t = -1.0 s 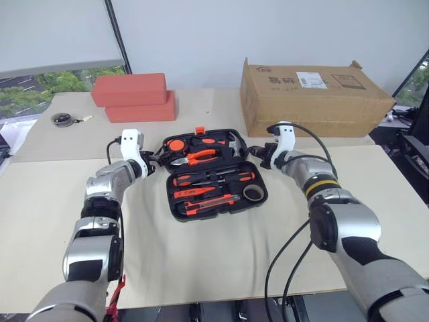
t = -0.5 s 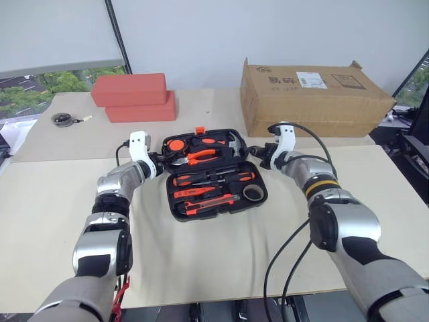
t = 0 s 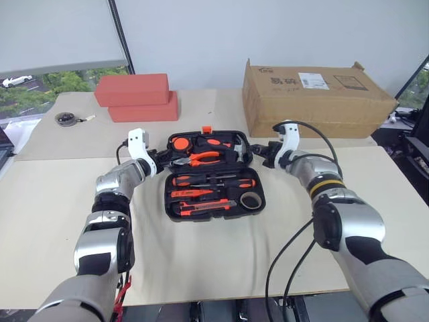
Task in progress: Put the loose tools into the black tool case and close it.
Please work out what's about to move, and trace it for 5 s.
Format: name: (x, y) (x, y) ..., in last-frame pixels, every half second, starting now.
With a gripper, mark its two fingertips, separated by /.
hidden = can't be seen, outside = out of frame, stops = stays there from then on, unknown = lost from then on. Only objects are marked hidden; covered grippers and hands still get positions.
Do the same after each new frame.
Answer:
black tool case: (213, 176) (213, 181) (213, 181) (216, 186) (216, 184) (213, 175) (208, 180) (211, 195) (215, 185) (211, 166) (210, 166)
left gripper: (178, 153)/(176, 158) (180, 154)/(178, 159) (181, 154)/(180, 159) (172, 161)/(172, 165) (168, 159)/(168, 162) (165, 148)/(166, 152) (158, 158)/(162, 165) (140, 167)/(153, 181) (149, 140)/(167, 158) (195, 129)/(211, 150) (207, 140)/(222, 162)
right gripper: (249, 146)/(250, 149) (255, 154)/(255, 156) (251, 154)/(252, 157) (250, 153)/(251, 156) (253, 151)/(253, 154) (258, 150)/(258, 154) (261, 163)/(260, 168) (256, 205)/(256, 218) (246, 213)/(244, 231) (242, 175)/(234, 186) (232, 188)/(227, 194)

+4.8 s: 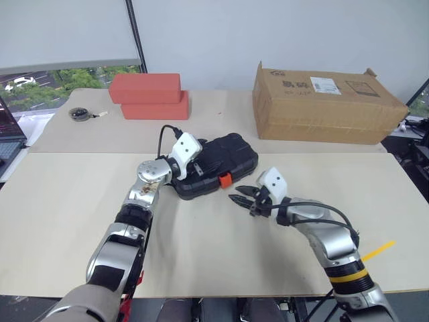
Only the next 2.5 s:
left gripper: (207, 140)/(222, 162) (206, 140)/(221, 162) (204, 140)/(220, 161) (185, 142)/(203, 161) (148, 149)/(170, 164) (125, 168)/(149, 180)
right gripper: (235, 188)/(228, 196) (228, 187)/(225, 192) (228, 189)/(227, 191) (231, 187)/(230, 190) (234, 183)/(234, 185) (258, 189)/(258, 191)

